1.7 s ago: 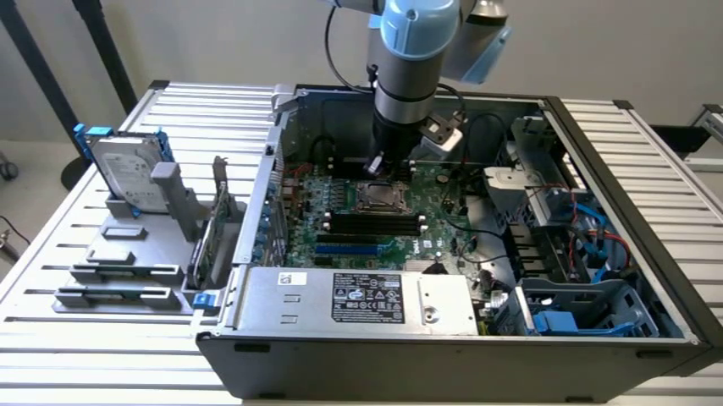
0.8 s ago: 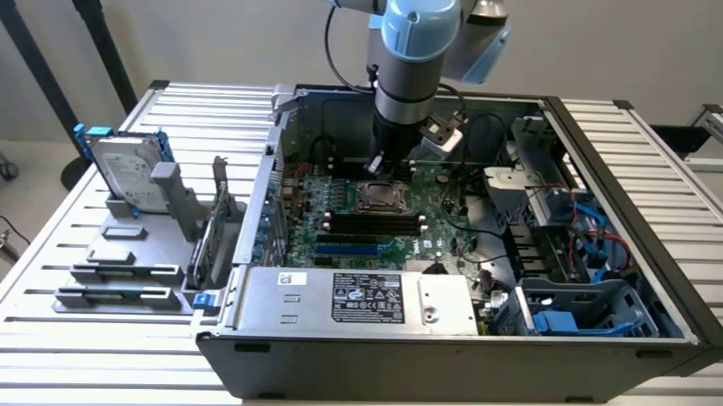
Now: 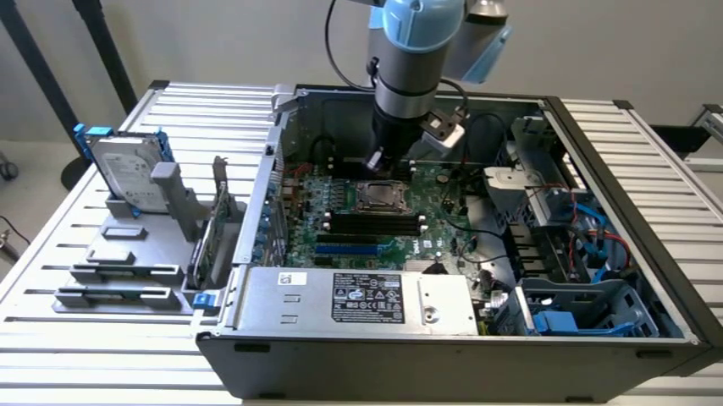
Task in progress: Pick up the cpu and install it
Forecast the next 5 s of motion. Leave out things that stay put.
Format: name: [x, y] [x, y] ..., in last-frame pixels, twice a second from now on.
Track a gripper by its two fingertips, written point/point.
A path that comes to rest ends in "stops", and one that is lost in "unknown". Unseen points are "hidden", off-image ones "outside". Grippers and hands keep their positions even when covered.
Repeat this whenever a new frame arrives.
gripper: [387, 178]/[387, 178] [383, 179]/[383, 179] [378, 181]/[378, 181] [373, 183]/[374, 183] [370, 185]/[370, 184] [369, 187]/[369, 186] [369, 188]/[369, 187] [367, 191]/[368, 190] [365, 194]/[365, 194] stops

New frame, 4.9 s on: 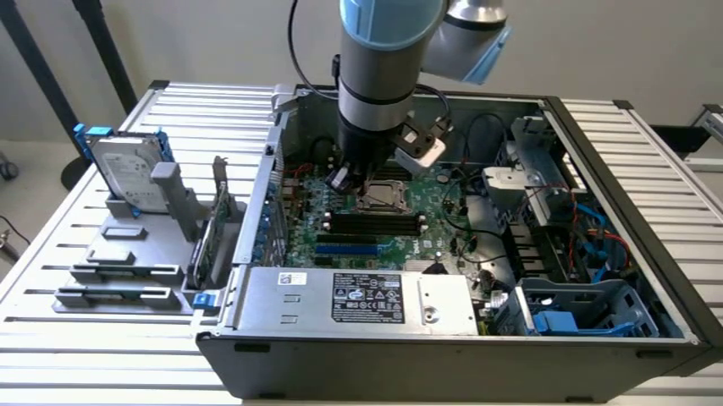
gripper: [360, 195]/[360, 195] [360, 197]/[360, 196] [359, 199]/[360, 199] [358, 203]/[358, 203] [355, 206]/[355, 205] stops

